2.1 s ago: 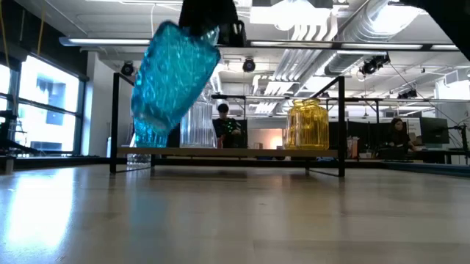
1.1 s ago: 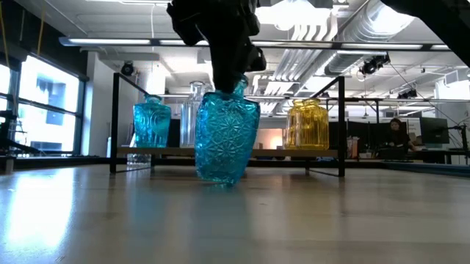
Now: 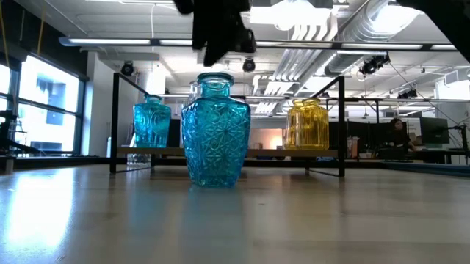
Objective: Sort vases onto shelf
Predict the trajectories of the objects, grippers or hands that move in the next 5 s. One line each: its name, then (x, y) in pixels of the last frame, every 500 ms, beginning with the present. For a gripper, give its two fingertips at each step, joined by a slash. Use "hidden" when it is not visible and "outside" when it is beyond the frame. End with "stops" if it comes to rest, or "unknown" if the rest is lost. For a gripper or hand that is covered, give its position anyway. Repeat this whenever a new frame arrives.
blue star-patterned glass vase: (216, 131) (216, 131) (216, 131) (216, 131) (217, 132) (222, 134) (226, 136) (232, 134) (234, 128) (203, 53) (165, 15)
robot's left gripper: outside outside outside (203, 35)/(200, 12) (221, 60)/(220, 38) (217, 86)/(215, 68) (218, 109)/(220, 94) (218, 101)/(219, 91) (225, 89)/(226, 86) (205, 16)/(206, 11) outside
robot's right gripper: (202, 51)/(210, 64) outside outside outside outside outside outside outside outside outside outside

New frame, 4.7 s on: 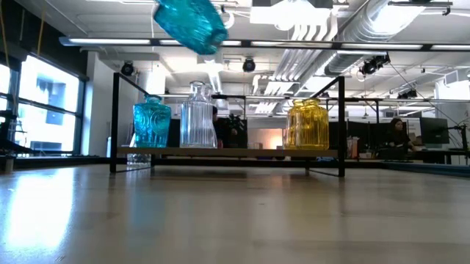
blue star-patterned glass vase: (188, 16) (149, 14) (154, 48) (164, 70) (166, 79) (167, 85) (168, 91) (169, 103) (170, 110) (171, 114) (170, 117)
robot's left gripper: outside outside (149, 33)/(150, 32) (163, 53)/(163, 52) (164, 65)/(164, 64) (165, 70)/(164, 69) (166, 71)/(165, 70) (169, 84)/(168, 83) (166, 93)/(165, 92) (170, 94)/(169, 94) (169, 95)/(168, 94)

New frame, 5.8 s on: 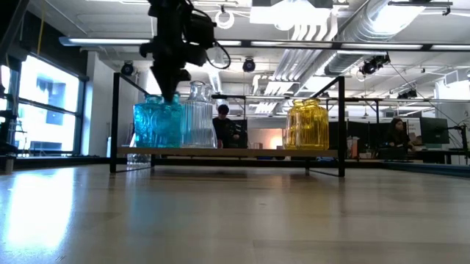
robot's left gripper: (168, 106)/(167, 105) (163, 104)/(162, 103) (159, 103)/(157, 101) (160, 100)/(157, 97) (161, 95)/(157, 92) (164, 83)/(161, 82) (171, 86)/(171, 86) (166, 88)/(166, 88) (159, 88)/(159, 88) (161, 89)/(161, 89) (165, 90)/(165, 90)

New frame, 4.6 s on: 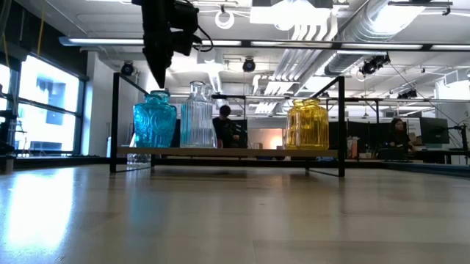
robot's left gripper: (162, 88)/(162, 88) (168, 92)/(168, 92) (161, 96)/(161, 96) (157, 99)/(157, 99) (163, 99)/(163, 99) (162, 99)/(162, 99) (169, 71)/(169, 71) outside outside outside outside

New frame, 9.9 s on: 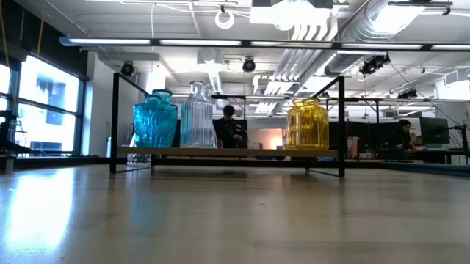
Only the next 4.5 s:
robot's left gripper: outside (133, 10)/(137, 11) (146, 41)/(149, 40) (149, 79)/(150, 78) (150, 81)/(150, 79) (148, 85)/(149, 83) (139, 98)/(140, 95) (145, 99)/(146, 97) (126, 111)/(126, 107) (139, 110)/(139, 107)
robot's right gripper: outside outside/(296, 1) (293, 6)/(294, 13) (297, 18)/(298, 24) outside/(307, 5) outside/(308, 1) outside/(310, 2) outside/(316, 0) outside outside

